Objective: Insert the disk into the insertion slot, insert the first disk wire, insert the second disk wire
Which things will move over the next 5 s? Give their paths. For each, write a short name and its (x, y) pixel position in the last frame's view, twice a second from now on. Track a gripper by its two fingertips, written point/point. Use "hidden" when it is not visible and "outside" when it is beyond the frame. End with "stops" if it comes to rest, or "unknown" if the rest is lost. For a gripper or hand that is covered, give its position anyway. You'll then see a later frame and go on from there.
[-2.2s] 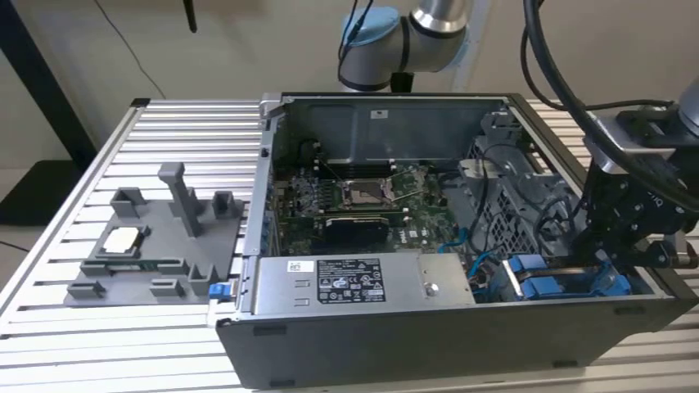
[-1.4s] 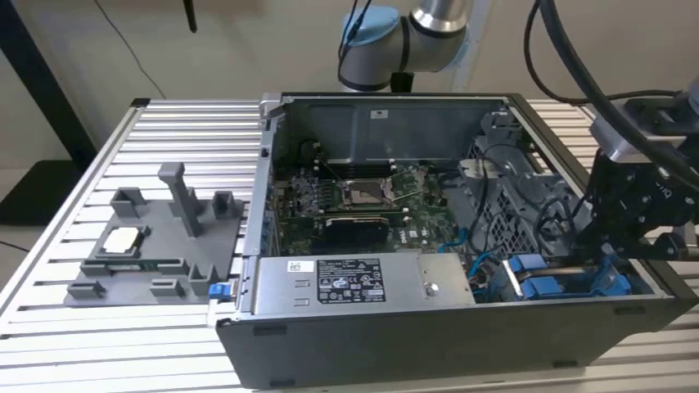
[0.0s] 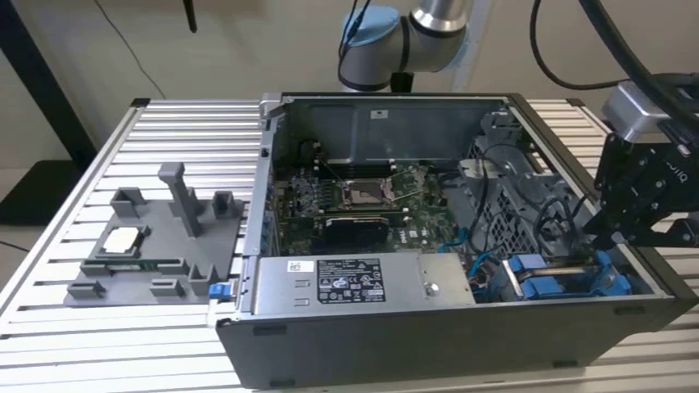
gripper: (593, 231)/(601, 244) (596, 227)/(604, 240) (598, 225)/(606, 238) (602, 224)/(610, 237) (606, 220)/(615, 233) (607, 214)/(615, 227) (601, 206)/(609, 218) (597, 200)/(604, 212) (597, 197)/(604, 209) stops

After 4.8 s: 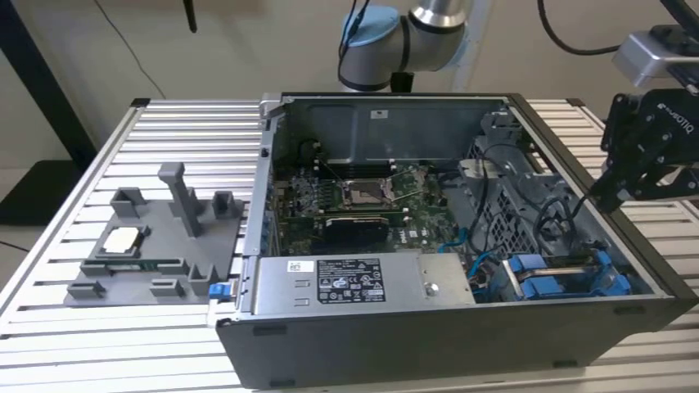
gripper: (598, 194)/(605, 205) (600, 193)/(607, 205) (599, 195)/(606, 206) (598, 197)/(605, 209) (599, 200)/(602, 205) (600, 200)/(602, 205) (600, 200)/(602, 205) (596, 198)/(599, 202) (586, 197)/(589, 201) (576, 196)/(578, 200) (565, 197)/(567, 201)

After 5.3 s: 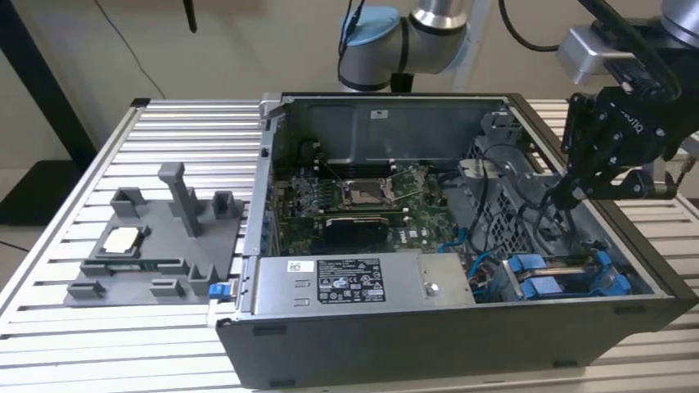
gripper: (560, 199)/(562, 203) (559, 202)/(561, 207) (561, 208)/(563, 212) (564, 214)/(566, 219) (569, 225)/(571, 230) (565, 232)/(568, 237) (562, 237)/(565, 242) stops

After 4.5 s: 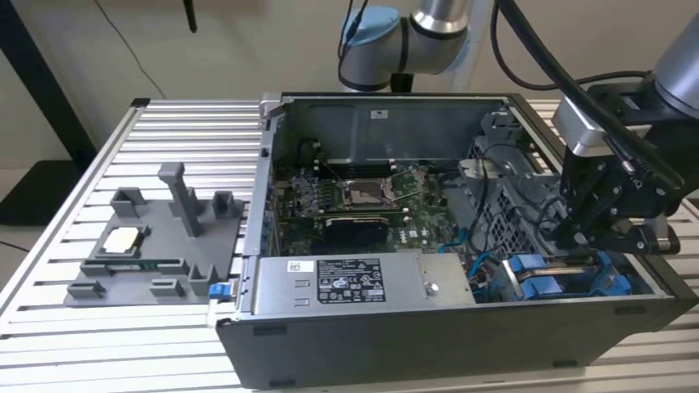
gripper: (562, 239)/(565, 243) (563, 240)/(566, 245) (562, 244)/(565, 248) (562, 245)/(564, 250) (561, 246)/(564, 251) (561, 247)/(563, 252) (560, 248)/(562, 253) stops

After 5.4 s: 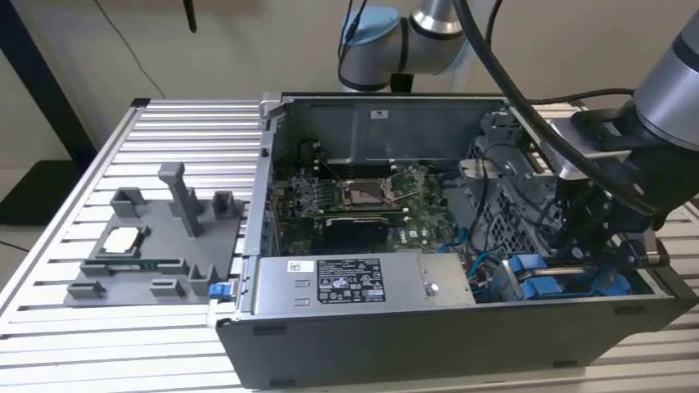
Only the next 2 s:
gripper: (559, 246)/(564, 257) (561, 242)/(567, 253) (564, 237)/(571, 248) (568, 232)/(575, 244) (572, 227)/(578, 238)

